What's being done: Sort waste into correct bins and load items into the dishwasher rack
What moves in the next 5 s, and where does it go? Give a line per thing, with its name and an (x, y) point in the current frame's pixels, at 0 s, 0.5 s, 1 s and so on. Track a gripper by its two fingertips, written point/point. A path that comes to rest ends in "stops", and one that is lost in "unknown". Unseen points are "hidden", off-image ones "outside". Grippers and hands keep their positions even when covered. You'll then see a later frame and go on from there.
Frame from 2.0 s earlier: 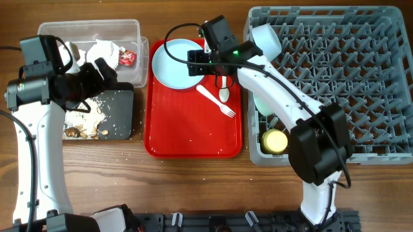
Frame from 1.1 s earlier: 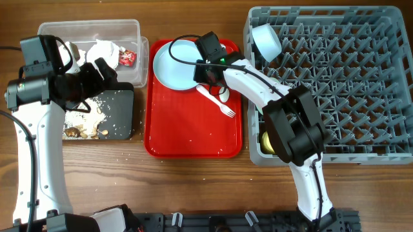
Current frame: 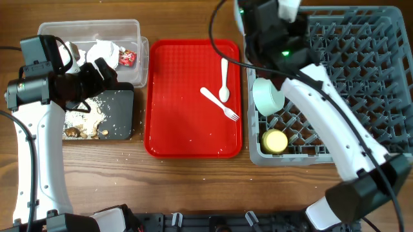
light blue plate: (249, 9) (328, 16) (309, 35) (306, 45) stops
robot's right gripper: (299, 10)/(299, 10) (348, 19)/(349, 19) (321, 27)/(325, 25) (292, 30)/(325, 17) (229, 32)/(257, 17) (189, 73)/(214, 60) (189, 84)/(212, 77) (191, 82)/(214, 77) (207, 85)/(225, 86) (218, 94)/(232, 97) (220, 86)/(221, 87)

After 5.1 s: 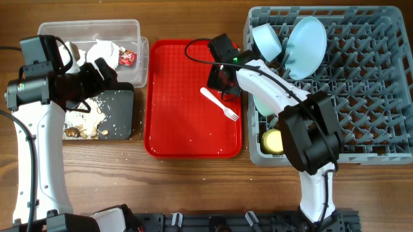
white plastic spoon: hidden hidden (250, 17) (290, 89) (290, 102) (290, 102) hidden hidden (290, 102) stops
robot's right gripper: (220, 86)/(220, 87) (217, 83)/(217, 83) (252, 60)/(252, 60) (299, 105)/(300, 105) (285, 99)/(297, 97) (222, 73)/(235, 66) (202, 96)/(226, 77) (195, 91)/(217, 72) (196, 110)/(214, 92) (211, 111)/(223, 94) (221, 105)/(223, 102)

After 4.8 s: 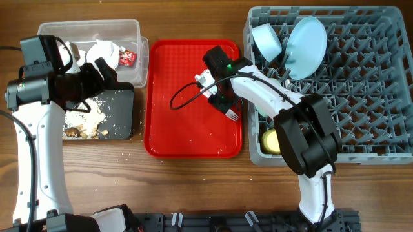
white plastic fork: (220, 104) (218, 105) (253, 103) (298, 102) (307, 101) stops
robot's right gripper: (219, 108)/(226, 98) (221, 106)/(222, 105) (223, 78)/(224, 77) (307, 87)/(309, 87) (296, 90)/(310, 91) (292, 82)/(330, 79) (291, 59)/(330, 53) (285, 102)/(322, 94) (284, 119)/(320, 112) (277, 125)/(311, 114) (277, 126)/(311, 114)

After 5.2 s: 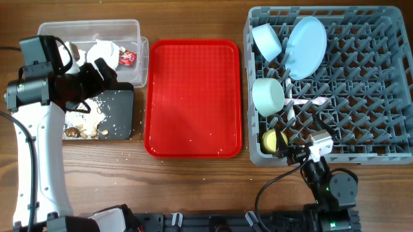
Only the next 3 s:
robot's left gripper: (87, 92)/(115, 74) (85, 92)/(119, 86) (101, 115)/(134, 114) (106, 123)/(138, 121) stops

